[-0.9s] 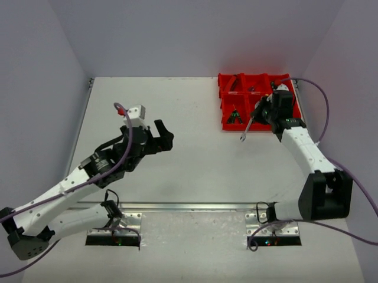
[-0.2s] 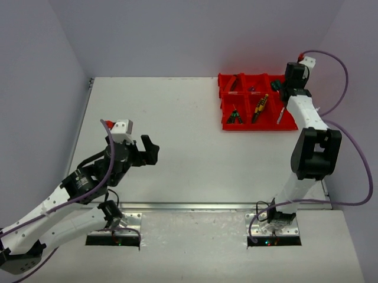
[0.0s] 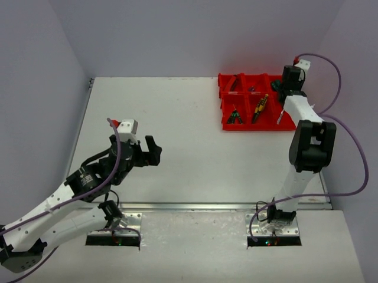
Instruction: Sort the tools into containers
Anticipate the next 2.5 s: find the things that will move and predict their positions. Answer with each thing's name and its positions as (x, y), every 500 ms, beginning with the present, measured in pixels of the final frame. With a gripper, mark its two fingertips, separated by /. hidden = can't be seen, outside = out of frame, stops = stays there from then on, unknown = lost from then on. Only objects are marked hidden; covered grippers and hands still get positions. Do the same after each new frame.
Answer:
robot's left gripper: (137, 146)/(159, 148) (138, 147)/(160, 150) (138, 146)/(160, 149) (137, 146)/(159, 149) (124, 145)/(148, 142) (124, 139)/(148, 137)
robot's right gripper: (293, 91)/(293, 91) (291, 96)/(292, 97) (288, 101)/(292, 102) (274, 98)/(291, 106) (248, 115)/(270, 117) (251, 136)/(273, 136)

